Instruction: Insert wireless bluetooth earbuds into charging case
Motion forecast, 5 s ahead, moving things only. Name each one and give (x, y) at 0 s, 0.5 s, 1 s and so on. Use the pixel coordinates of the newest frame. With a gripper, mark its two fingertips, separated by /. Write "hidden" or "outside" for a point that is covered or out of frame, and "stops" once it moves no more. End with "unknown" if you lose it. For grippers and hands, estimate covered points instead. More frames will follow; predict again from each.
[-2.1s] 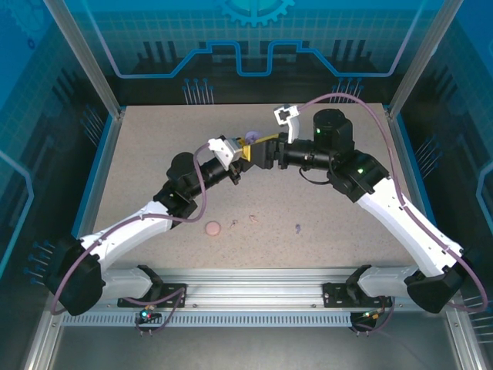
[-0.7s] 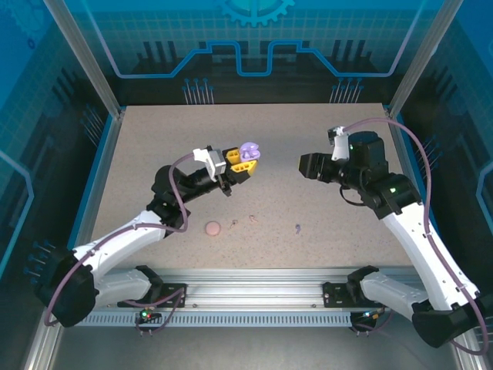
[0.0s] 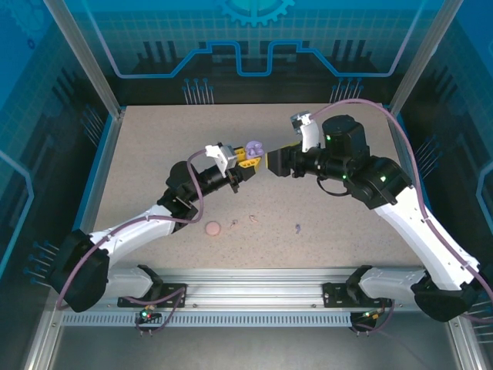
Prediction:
robot's right gripper: (267, 154)/(282, 151) (256, 153)/(269, 149) (252, 151)/(263, 148) (251, 150)/(261, 147) (252, 149)/(257, 148) (253, 147)/(256, 146) (257, 142)/(260, 141) (266, 136)/(269, 135) (262, 141)/(265, 140) (260, 142)/(263, 141) (261, 144)/(263, 143)

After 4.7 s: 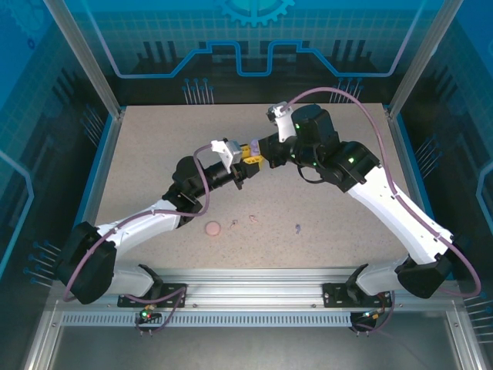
purple charging case: (257, 147) (257, 147) (257, 147) (257, 147) (258, 147) (258, 146) (252, 146) (244, 146) (238, 148) (239, 152) (241, 154)
purple earbud: (257, 150) (257, 150) (257, 150) (257, 150) hidden (281, 190) (268, 193) (248, 199) (233, 203) stops
robot's left gripper: (260, 147)/(263, 151) (260, 147)/(264, 152) (261, 147)/(264, 152) (261, 147)/(264, 152) (261, 146)/(264, 151) (261, 147)/(264, 152) (261, 146)/(264, 151) (249, 143)/(253, 147) (239, 150)/(243, 153) (241, 153)/(245, 156) (243, 154)/(247, 158)
robot's right gripper: (262, 142)/(264, 141) (260, 146)/(262, 145) (265, 140)/(281, 137) (263, 141)/(282, 138) (259, 146)/(278, 143) (267, 140)/(286, 140) (278, 144)/(296, 145) (290, 170)/(306, 174) (294, 205)/(308, 208) (294, 223)/(305, 224) (296, 227)/(304, 228)

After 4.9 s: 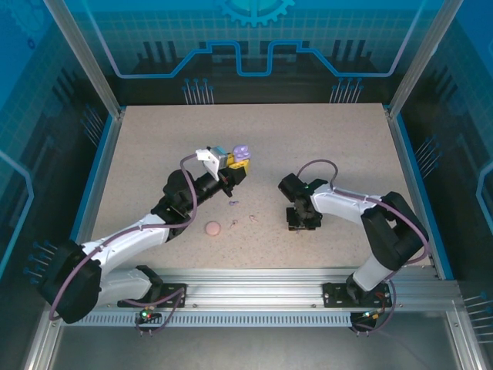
purple charging case: (241, 153) (242, 154) (243, 155) (245, 156) (256, 155) (266, 152) (272, 150) stops
purple earbud: (298, 228) (298, 228) (298, 228) hidden hidden (270, 147) (272, 146) (272, 147) stops
robot's left gripper: (242, 154)/(247, 157) (243, 154)/(247, 158) (245, 155)/(249, 159) (247, 157)/(251, 161) (258, 156)/(261, 161) (270, 152)/(273, 157) (276, 149)/(279, 154) stops
robot's right gripper: (296, 227)/(305, 227) (296, 227)/(303, 227) (298, 227)/(300, 227) (296, 192)/(298, 193) (286, 146)/(288, 145) (276, 142)/(277, 142) (277, 142)/(278, 141) (277, 143)/(278, 142) (277, 144)/(278, 144) (276, 147)/(277, 147) (276, 149)/(276, 149)

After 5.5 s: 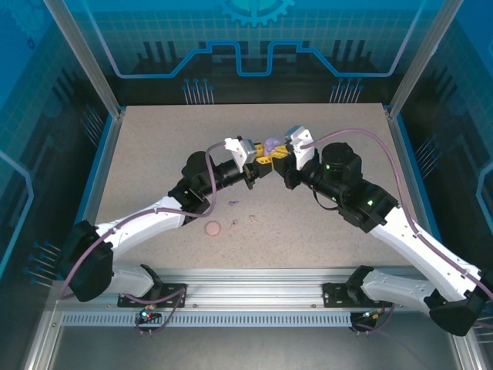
purple charging case: (272, 146) (272, 143) (272, 143) (272, 143) (273, 143) (272, 143) (272, 144) (272, 145) (267, 145) (231, 127) (227, 126)
purple earbud: (273, 149) (274, 147) (274, 147) (274, 147) (275, 148) (274, 147) hidden hidden (270, 148) (234, 130) (230, 129)
robot's left gripper: (274, 147)/(277, 152) (274, 144)/(277, 149) (274, 143)/(277, 148) (274, 143)/(277, 148) (274, 143)/(278, 148) (275, 144)/(278, 149) (275, 144)/(278, 149) (275, 144)/(279, 149) (267, 145)/(271, 150) (232, 127)/(237, 131) (224, 125)/(229, 129)
robot's right gripper: (273, 153)/(276, 151) (265, 153)/(281, 143) (279, 135)/(299, 130) (294, 149)/(294, 149) (281, 156)/(281, 156) (275, 151)/(275, 151) (267, 147)/(268, 147) (269, 139)/(270, 139) (294, 141)/(307, 142) (265, 175)/(280, 176) (231, 189)/(243, 186)

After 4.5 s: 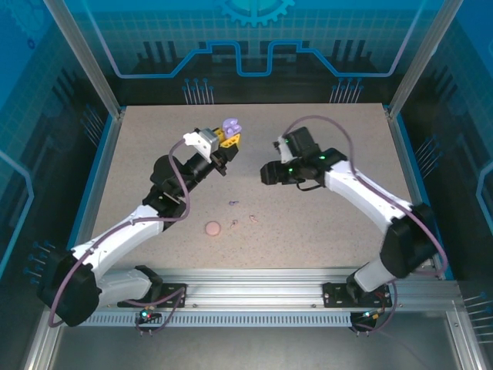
robot's right gripper: (264, 176)/(280, 176) (230, 189)/(243, 186) (226, 200)/(237, 198) (228, 208)/(238, 205) (228, 198)/(240, 193) (229, 204)/(238, 199) (229, 206)/(236, 202) (229, 205)/(234, 203) (232, 203)/(234, 202) (255, 194)/(257, 194) (274, 175)/(276, 176)

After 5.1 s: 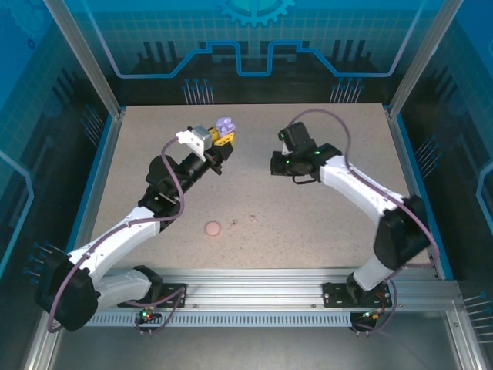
purple charging case: (225, 126) (241, 136) (257, 143) (257, 142) (257, 142) (257, 142) (257, 142) (258, 141) (261, 145) (272, 155) (280, 162)
purple earbud: hidden hidden hidden (260, 139) (259, 141) (258, 142) (256, 143) (256, 143) (259, 146) (269, 157) hidden
purple earbud: (228, 129) (244, 139) (260, 146) (260, 145) (260, 145) (260, 145) (261, 145) (261, 144) (265, 147) (276, 158) hidden
robot's left gripper: (226, 126)/(231, 130) (242, 136)/(246, 140) (258, 144)/(262, 148) (260, 141)/(264, 146) (260, 142)/(264, 147) (260, 142)/(264, 147) (260, 143)/(264, 148) (260, 141)/(264, 146) (262, 145)/(266, 151) (275, 157)/(278, 163) (283, 160)/(286, 166)
robot's right gripper: (275, 166)/(276, 166) (284, 130)/(285, 130) (273, 127)/(274, 127) (266, 134)/(267, 135) (264, 137)/(265, 138) (264, 137)/(265, 137) (262, 139)/(266, 141) (270, 137)/(282, 141) (283, 126)/(299, 131) (270, 132)/(285, 134) (283, 148)/(297, 150)

